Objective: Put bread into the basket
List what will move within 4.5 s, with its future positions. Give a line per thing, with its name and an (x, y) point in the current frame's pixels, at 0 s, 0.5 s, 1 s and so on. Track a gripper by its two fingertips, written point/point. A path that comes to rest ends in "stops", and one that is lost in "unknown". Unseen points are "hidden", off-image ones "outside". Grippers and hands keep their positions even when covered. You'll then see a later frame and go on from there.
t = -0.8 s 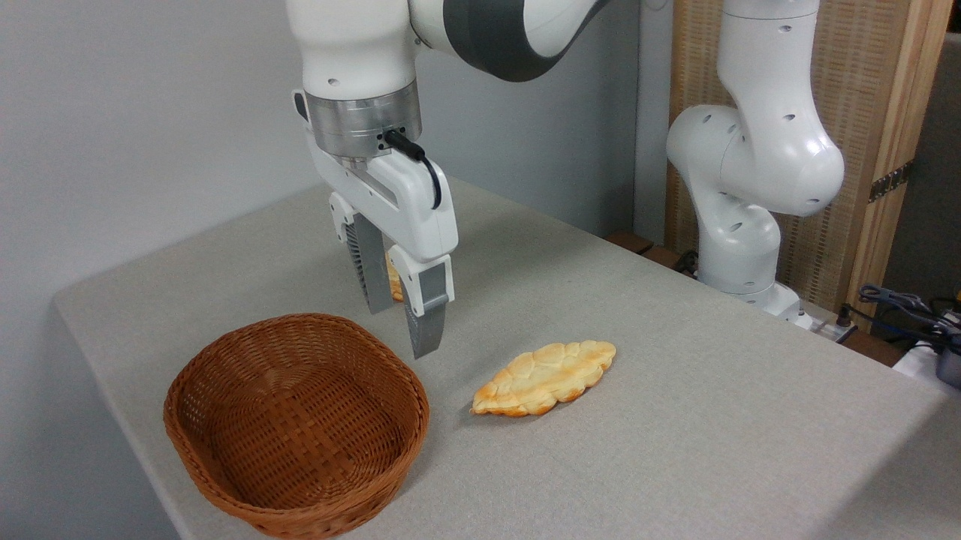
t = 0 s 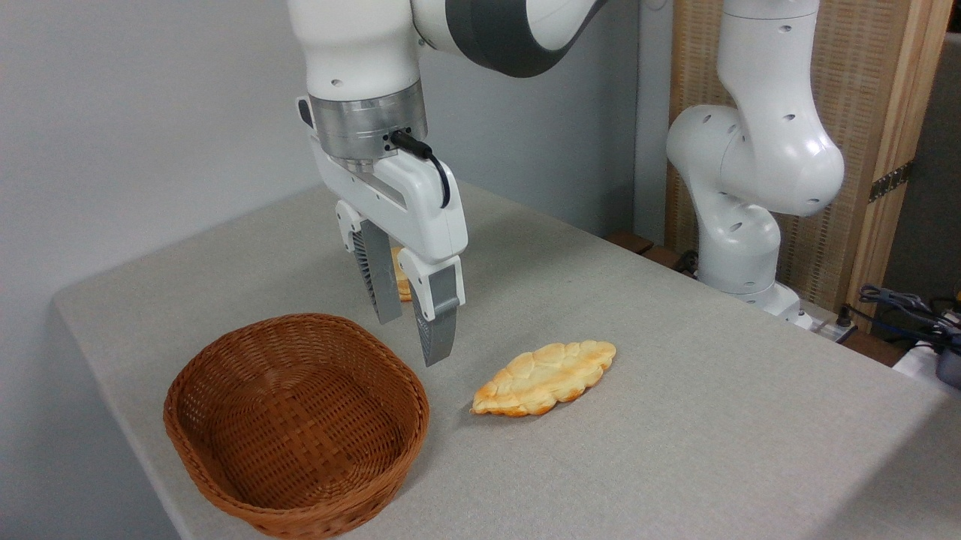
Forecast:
long golden croissant bread: (545, 378) (545, 378) (545, 378) (543, 374) (539, 368) (525, 359) (467, 342) (412, 365) (359, 416) (348, 437)
robot gripper: (389, 321)/(437, 363) (446, 345)/(488, 384) (503, 368)/(540, 404) (525, 376)/(554, 407) (524, 372)/(544, 396) (510, 364)/(524, 384) (449, 342)/(466, 364) (388, 341)/(411, 369) (326, 353)/(358, 393) (352, 347)/(394, 394)

